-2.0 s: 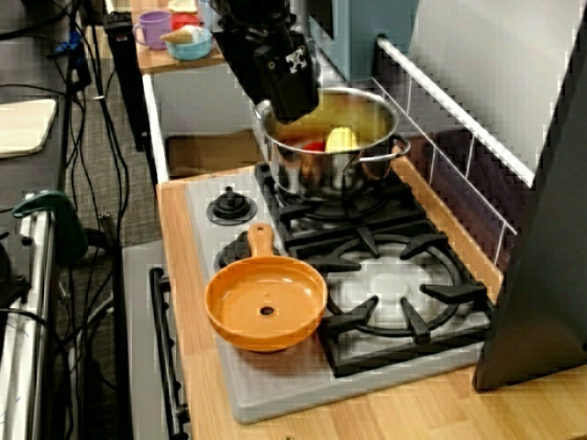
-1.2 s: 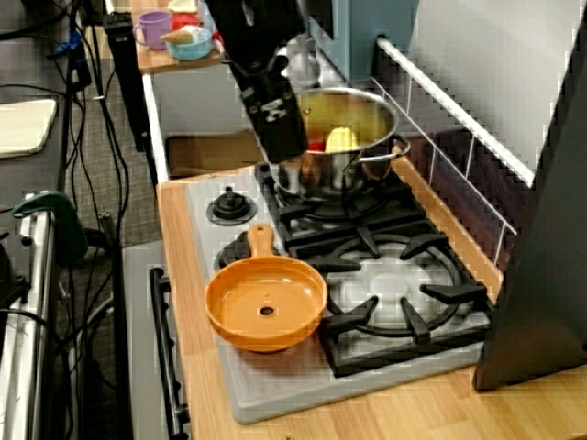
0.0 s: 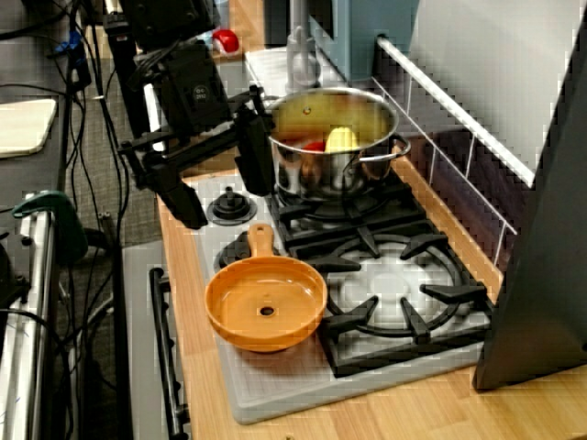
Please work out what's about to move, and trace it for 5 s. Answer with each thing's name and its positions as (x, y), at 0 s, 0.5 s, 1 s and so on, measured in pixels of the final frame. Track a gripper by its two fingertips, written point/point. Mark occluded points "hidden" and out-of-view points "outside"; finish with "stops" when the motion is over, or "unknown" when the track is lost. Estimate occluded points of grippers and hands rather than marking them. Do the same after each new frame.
black robot gripper: (197, 225)/(262, 191) (211, 238)/(271, 202) (225, 232)/(280, 197) (234, 240)/(287, 205) (243, 247)/(294, 213) (250, 257)/(301, 226) (252, 255)/(304, 224) (251, 249)/(302, 218) (256, 245)/(297, 211) (270, 250)/(294, 210) (285, 271)/(306, 231)

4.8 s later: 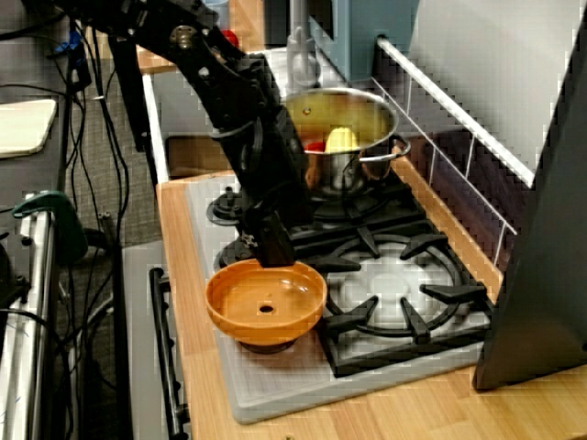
orange frying pan: (267, 296) (267, 296) (267, 296) (267, 296) (267, 296) (267, 296) (267, 296) (266, 296) (261, 297) (254, 298) (250, 291)
black robot gripper: (279, 264)/(300, 223) (293, 280)/(315, 240) (302, 288)/(332, 249) (298, 267)/(332, 236) (292, 275)/(325, 248) (289, 279)/(322, 253) (287, 283)/(320, 258) (284, 287)/(314, 264) (284, 288)/(302, 271) (283, 279)/(294, 268) (275, 272)/(286, 259)

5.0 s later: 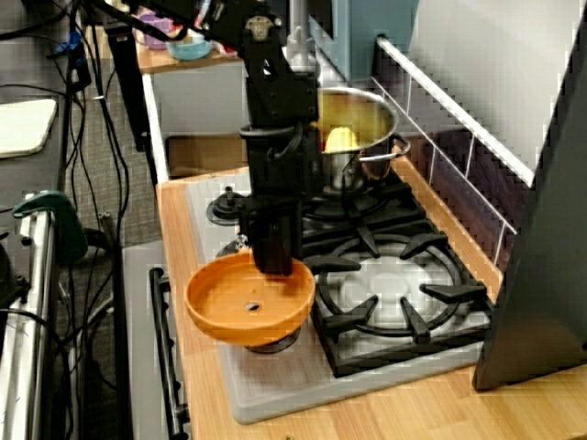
orange frying pan: (250, 291) (272, 277) (282, 254) (300, 260) (319, 266) (335, 271) (341, 266) (348, 262) (354, 260) stops
black robot gripper: (275, 272)/(286, 259) (278, 251)/(282, 238) (278, 228)/(276, 216) (289, 238)/(284, 227) (300, 249)/(291, 239) (310, 258)/(298, 248) (313, 256)/(300, 247) (317, 255)/(304, 247) (322, 255)/(308, 248) (325, 258)/(306, 250) (332, 262)/(291, 250)

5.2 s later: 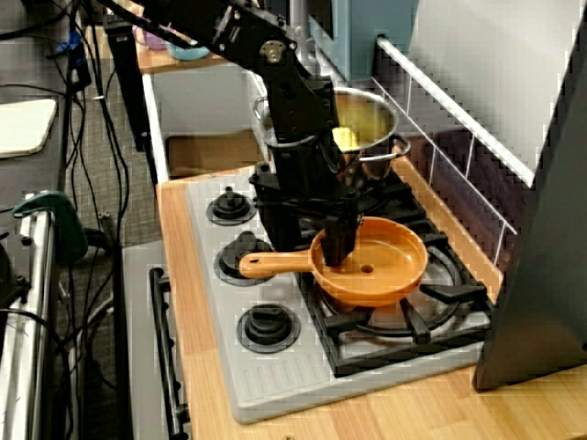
black robot gripper: (336, 263)/(286, 249) (329, 262)/(283, 247) (331, 254)/(284, 242) (332, 245)/(285, 236) (332, 239)/(295, 224) (319, 245)/(304, 217) (276, 254)/(289, 218) (250, 259)/(266, 220) (249, 257)/(264, 218) (260, 261)/(270, 222) (270, 265)/(275, 225)

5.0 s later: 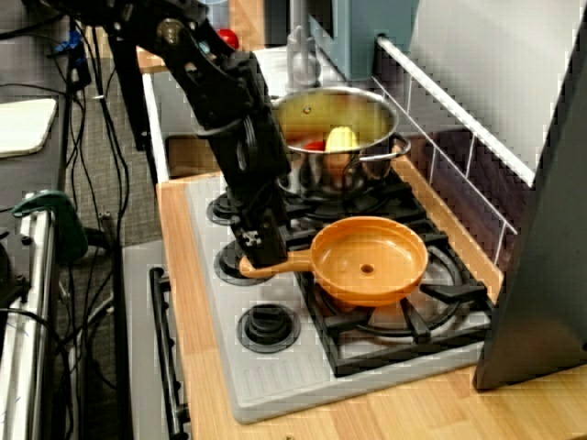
black robot gripper: (270, 265)/(275, 225) (274, 271)/(278, 232) (275, 275)/(279, 235) (277, 278)/(280, 238) (279, 284)/(282, 248) (280, 283)/(281, 257) (280, 282)/(279, 263) (282, 285)/(281, 265) (285, 287)/(282, 267) (288, 288)/(283, 267) (291, 287)/(283, 262)

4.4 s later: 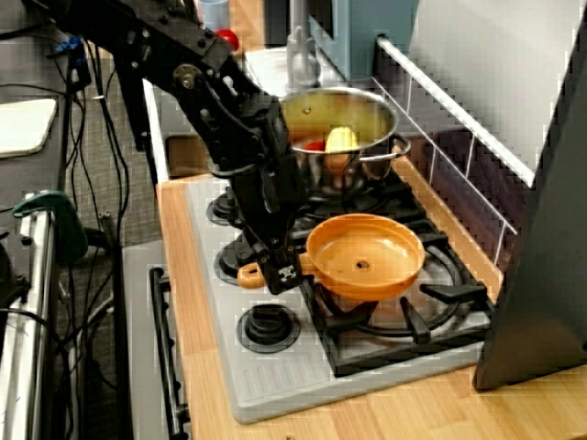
black robot gripper: (287, 289)/(283, 269) (290, 288)/(283, 263) (293, 286)/(282, 258) (296, 285)/(282, 252) (307, 258)/(292, 228) (320, 224)/(306, 198) (322, 197)/(314, 173) (312, 173)/(310, 150) (308, 126)/(307, 104) (311, 122)/(322, 98) (313, 120)/(331, 95)

